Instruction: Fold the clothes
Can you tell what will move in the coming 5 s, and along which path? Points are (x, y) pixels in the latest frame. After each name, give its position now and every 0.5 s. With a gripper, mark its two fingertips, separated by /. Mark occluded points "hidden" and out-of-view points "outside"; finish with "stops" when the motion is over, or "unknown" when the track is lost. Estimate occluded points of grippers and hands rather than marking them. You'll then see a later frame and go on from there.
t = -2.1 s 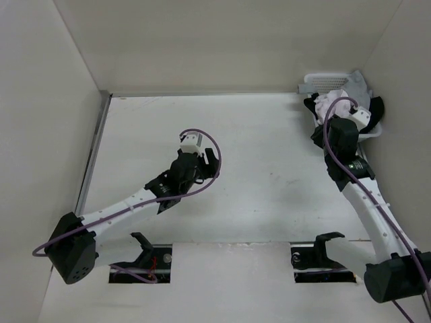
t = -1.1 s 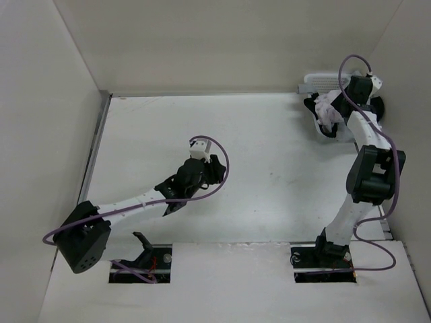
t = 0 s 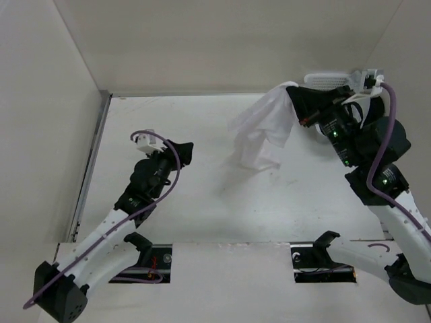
white tank top: (264, 128) (226, 200) (227, 188) (238, 113) (237, 125) (235, 145) (233, 165) (222, 166) (205, 165) (206, 165) (208, 177)
robot's left gripper: (180, 146)/(192, 143) (196, 169)/(204, 168) (202, 179)/(212, 178) (187, 144)/(195, 141) (185, 166)/(193, 163) (189, 192)/(197, 191) (195, 192)/(200, 192) (182, 166)/(184, 166) (158, 170)/(160, 169) (165, 167)/(166, 166) (169, 165)/(170, 164)
robot's right gripper: (288, 84)/(288, 84) (246, 175)/(246, 175) (239, 133)/(239, 133) (243, 81)/(243, 81) (235, 216)/(243, 213) (254, 196)/(256, 197) (248, 194)/(252, 194) (244, 190)/(251, 191) (219, 183)/(228, 184) (207, 190)/(207, 190) (223, 183)/(223, 183)

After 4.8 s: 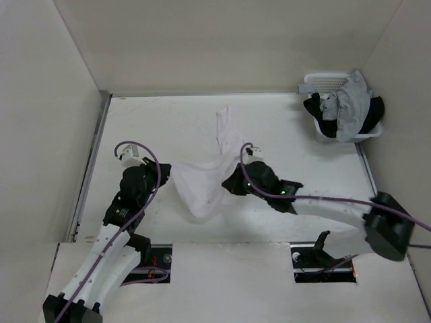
white tank top: (210, 172) (205, 183) (215, 166) (215, 177) (214, 178) (213, 160) (213, 159) (213, 159) (214, 148) (213, 151) (211, 124)
robot's left gripper: (168, 165)/(169, 164) (165, 164)/(166, 163) (164, 166)/(165, 165) (164, 164)/(166, 163) (163, 166)/(165, 165) (165, 172)/(167, 171) (167, 173)/(169, 172) (168, 173)/(169, 172) (161, 149)/(162, 148) (108, 87)/(109, 86) (141, 90)/(143, 89)
robot's right gripper: (222, 184)/(222, 184) (226, 192)/(226, 192) (227, 153)/(227, 153) (243, 200)/(243, 200) (234, 187)/(234, 187) (244, 173)/(246, 173) (239, 188)/(245, 189) (240, 187)/(240, 187) (254, 162)/(254, 162) (330, 91)/(330, 91) (272, 87)/(272, 87)

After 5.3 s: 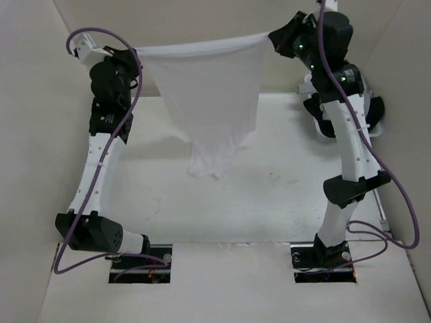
white tank top: (210, 100) (212, 118) (210, 148) (208, 161) (208, 151) (209, 140) stops
robot's left gripper: (132, 50)/(134, 49) (138, 83)/(140, 82) (148, 177)/(150, 176) (155, 152)/(157, 151) (162, 106)/(163, 104) (157, 140)/(163, 134) (160, 170)/(165, 164) (164, 164)/(165, 162) stops
robot's right gripper: (271, 33)/(271, 33) (278, 95)/(278, 95) (255, 212)/(255, 212) (256, 163)/(256, 163) (254, 107)/(254, 107) (250, 138)/(250, 138) (247, 161)/(251, 163) (246, 161)/(251, 163) (247, 164)/(255, 168) stops

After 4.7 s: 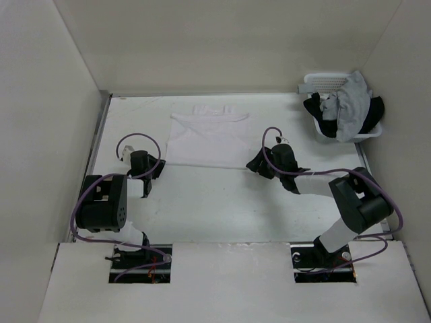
white tank top: (209, 138) (209, 138) (209, 138) (206, 163) (208, 185) (212, 187) (213, 157) (215, 167) (215, 169) (216, 170) (224, 171)
robot's left gripper: (162, 163)/(164, 160) (164, 162)/(165, 160) (163, 161)/(164, 159) (153, 146)/(154, 145) (131, 147)/(132, 146) (161, 150)/(162, 148) (164, 128)/(165, 127) (161, 162)/(162, 161) (159, 174)/(161, 172) (189, 167)/(192, 165) (195, 162)/(198, 161)
robot's right gripper: (247, 165)/(255, 169) (246, 167)/(252, 170) (247, 166)/(247, 166) (256, 160)/(256, 160) (272, 171)/(272, 171) (259, 152)/(259, 152) (257, 131)/(257, 131) (263, 166)/(263, 166) (259, 174)/(266, 178) (253, 169)/(254, 170) (267, 165)/(267, 165)

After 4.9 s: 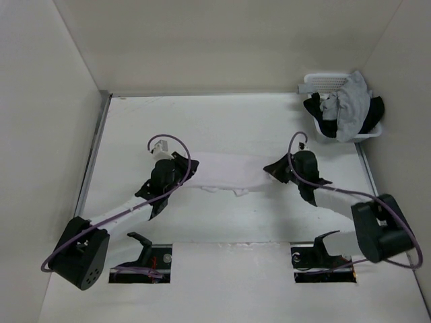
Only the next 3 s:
robot's left gripper: (195, 163)/(197, 161) (192, 164)/(195, 163) (184, 165)/(187, 163) (213, 162)/(218, 160) (204, 174)/(209, 171) (185, 167)/(195, 163) (155, 173)/(165, 165)
robot's right gripper: (264, 168)/(264, 168) (246, 147)/(246, 147) (204, 169)/(209, 169) (240, 153)/(240, 153) (246, 156)/(246, 156) (250, 137)/(260, 141) (266, 146)/(282, 154)

